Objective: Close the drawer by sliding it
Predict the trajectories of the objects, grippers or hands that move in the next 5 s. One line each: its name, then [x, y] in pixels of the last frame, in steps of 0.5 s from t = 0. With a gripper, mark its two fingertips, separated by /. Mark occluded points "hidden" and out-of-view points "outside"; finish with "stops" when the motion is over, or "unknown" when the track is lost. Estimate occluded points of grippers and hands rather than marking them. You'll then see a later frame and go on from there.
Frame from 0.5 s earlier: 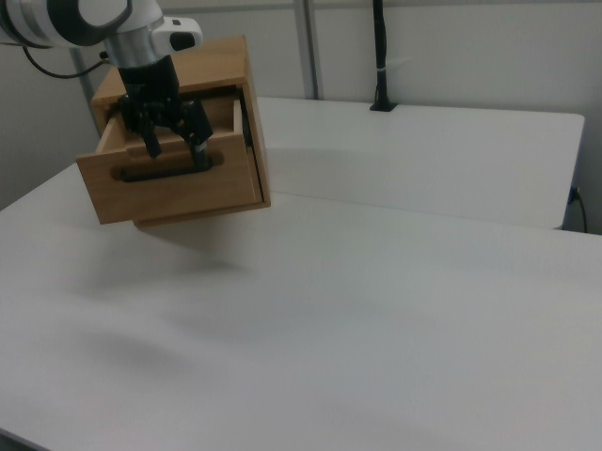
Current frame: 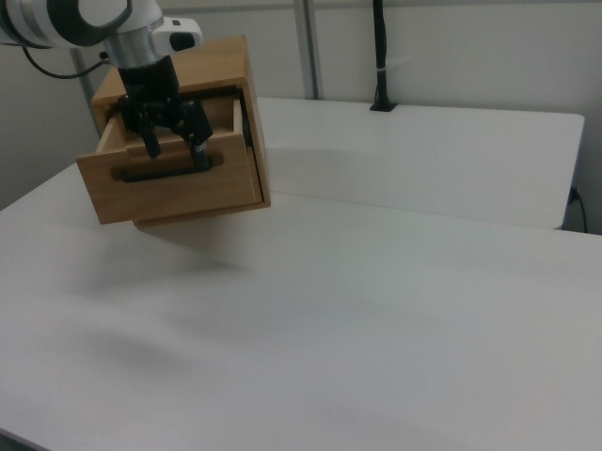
wooden drawer with black handle: [169, 162] [169, 162] [169, 162] [169, 162] [169, 162] [169, 162] [170, 157] [172, 151] [173, 145] [175, 138] [177, 131]
gripper: [200, 163]/[158, 156] [200, 163]/[158, 156] [200, 163]/[158, 157] [201, 167]/[153, 165] [201, 179]/[151, 183] [171, 193]/[162, 193] [163, 195]/[161, 195] [175, 181]/[173, 181] [183, 165]/[183, 165] [185, 145]/[185, 144] [187, 136]/[186, 136]

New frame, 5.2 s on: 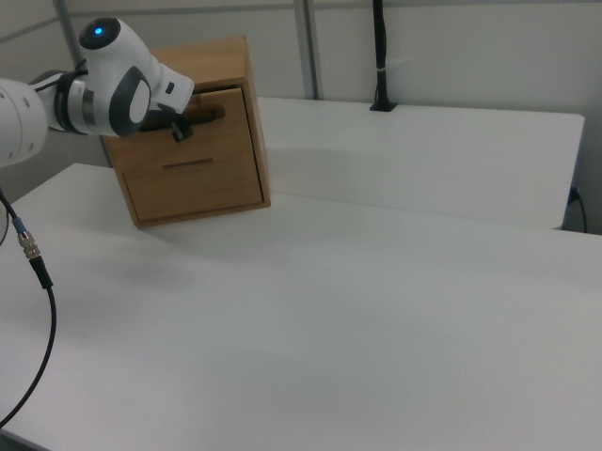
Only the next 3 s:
gripper: [189, 134]/[189, 133] [189, 128]/[189, 128] [190, 127]/[189, 126] [196, 139]/[187, 117] [170, 157]/[154, 135] [165, 167]/[137, 151] [185, 168]/[145, 158]

